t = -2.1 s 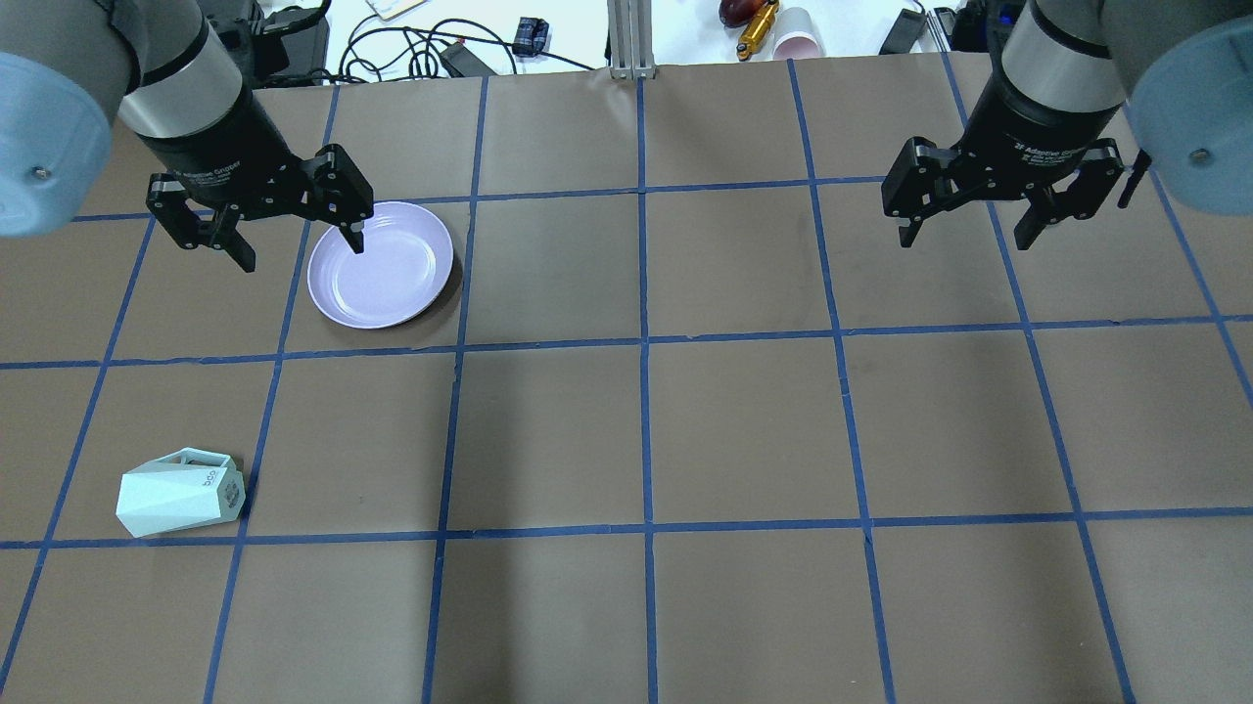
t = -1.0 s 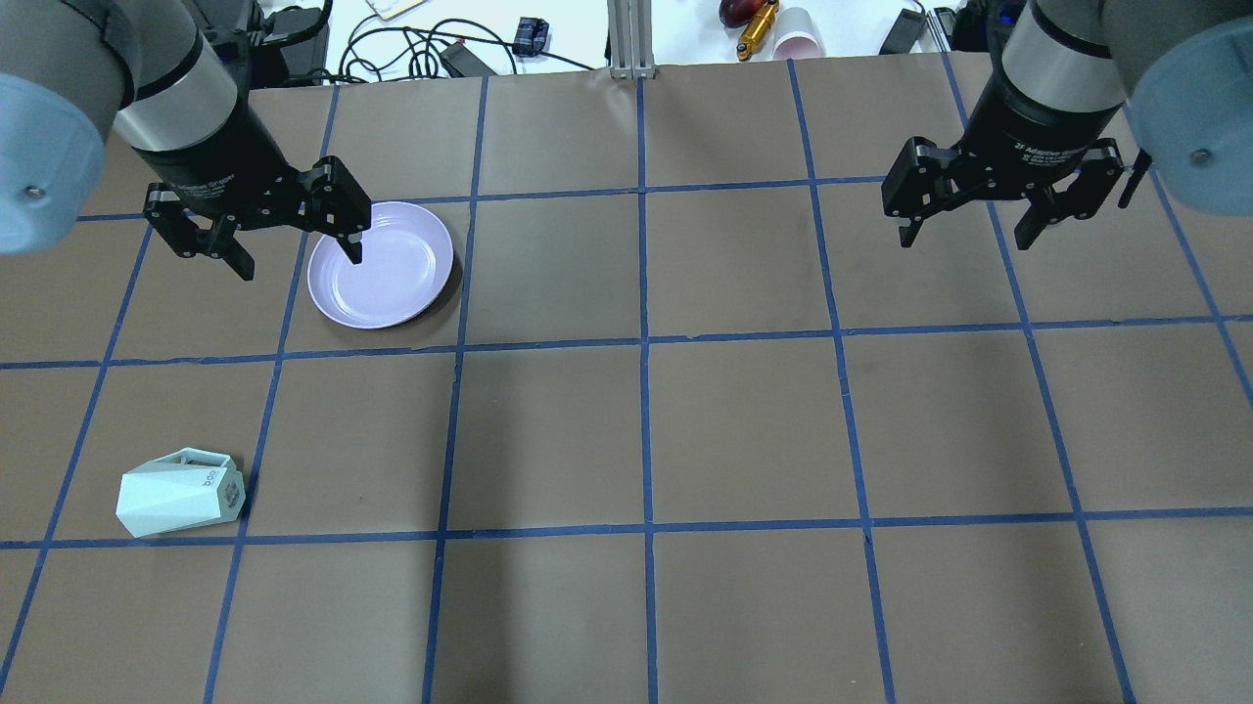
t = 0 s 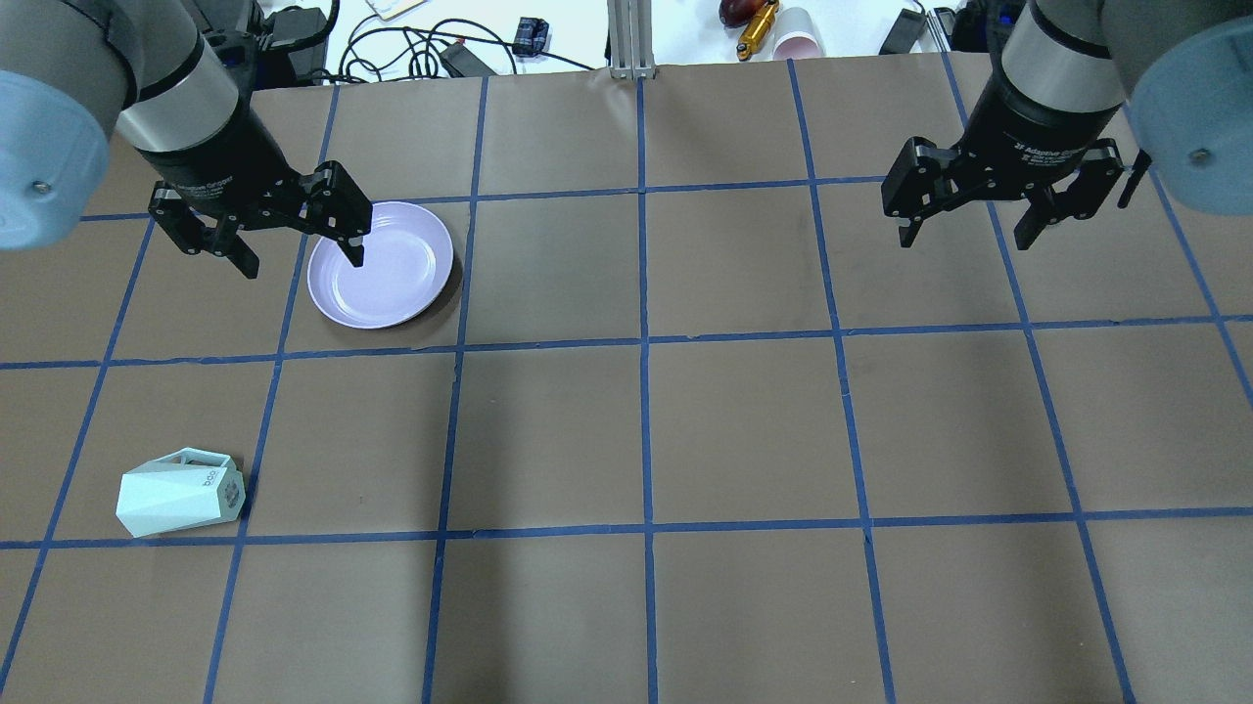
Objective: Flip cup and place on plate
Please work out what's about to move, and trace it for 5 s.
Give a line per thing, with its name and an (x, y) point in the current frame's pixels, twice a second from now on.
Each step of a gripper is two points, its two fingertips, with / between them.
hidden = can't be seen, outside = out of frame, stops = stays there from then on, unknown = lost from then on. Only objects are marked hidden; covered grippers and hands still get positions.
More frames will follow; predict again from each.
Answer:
robot's left gripper: (262, 271)/(358, 260) (230, 270)/(325, 254) (113, 280)/(207, 259) (16, 329)/(97, 300) (1, 396)/(63, 366) (65, 444)/(111, 415) (98, 466)/(135, 440) (125, 488)/(155, 459) (141, 496)/(167, 467) (161, 501)/(181, 468) (179, 488)/(186, 477)

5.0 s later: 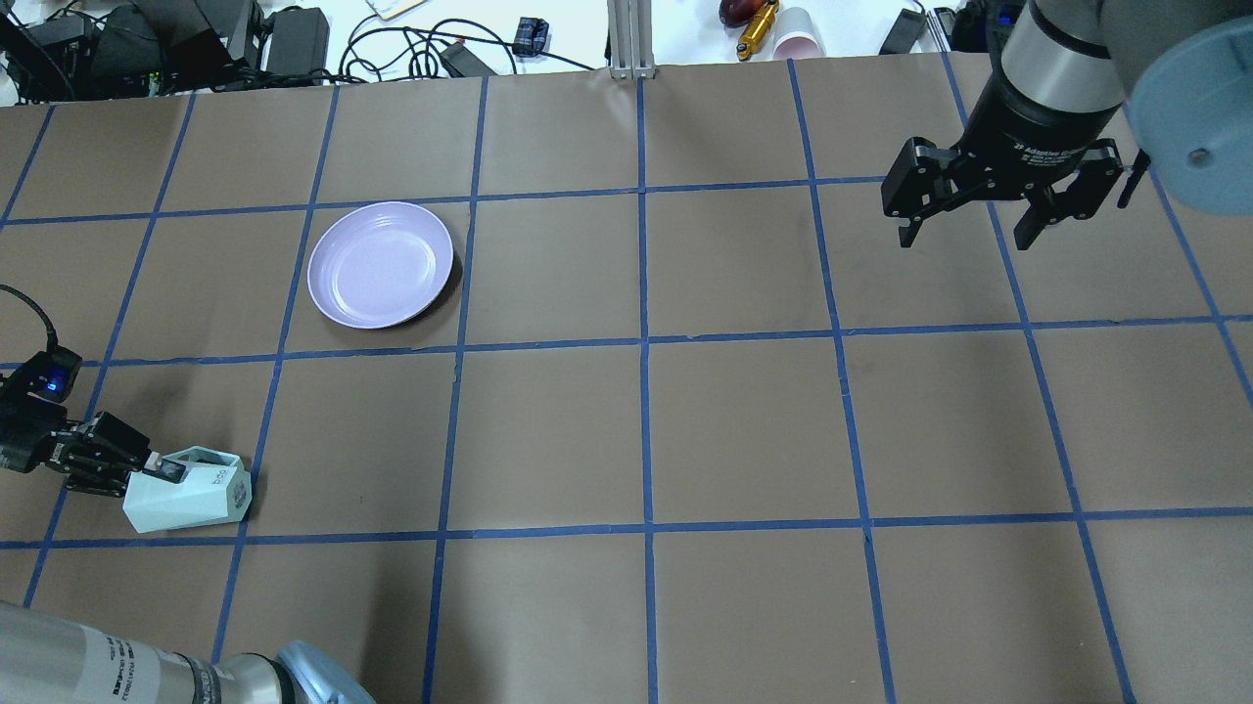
mint green faceted cup: (188, 491) (153, 453) (118, 416) (95, 352) (120, 272) (197, 211) (267, 198) (314, 208) (346, 225) (361, 233) (370, 239)
robot's left gripper: (177, 487)/(184, 476) (156, 455)/(159, 451) (128, 407)/(131, 402) (104, 336)/(109, 331) (136, 251)/(144, 248) (223, 189)/(231, 189) (299, 180)/(306, 180) (341, 202)/(348, 202) (374, 217)/(380, 217) (384, 224)/(390, 224) (380, 228)/(403, 229)

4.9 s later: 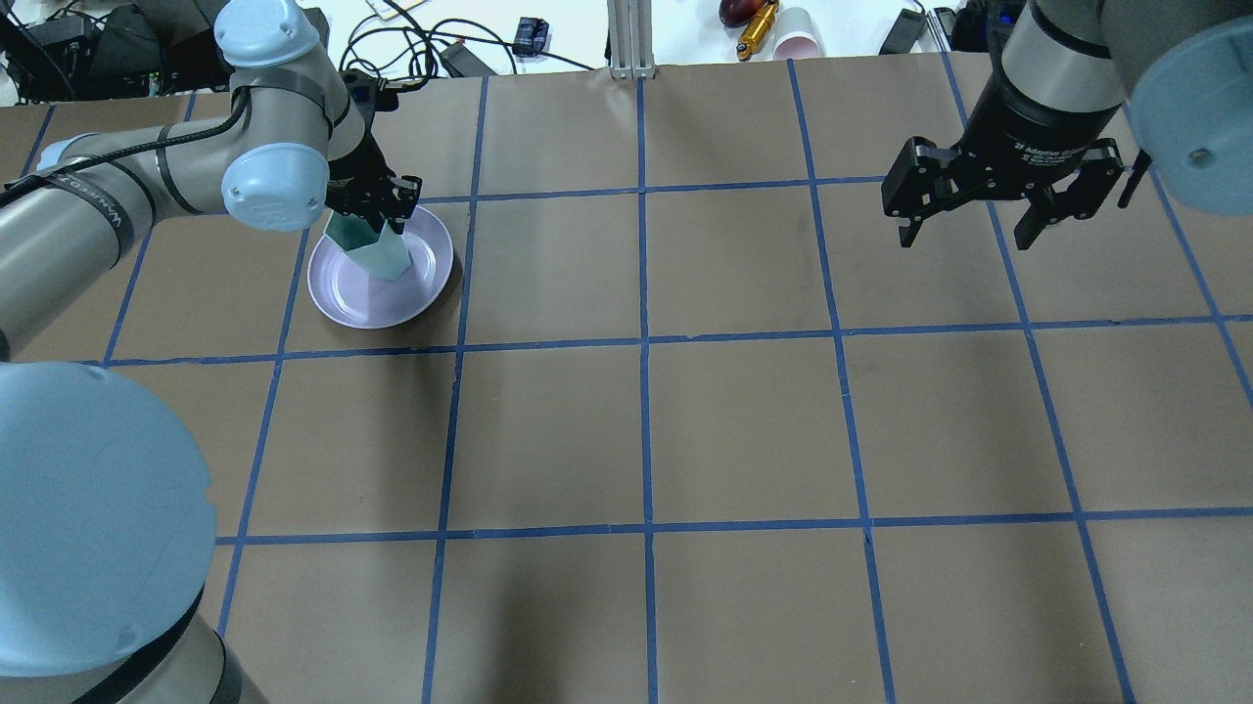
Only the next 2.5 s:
robot's left gripper: (385, 228)/(398, 229) (350, 224)/(413, 226) (315, 207)/(388, 207) (290, 210)/(370, 202) (296, 210)/(380, 198) (305, 208)/(395, 203)

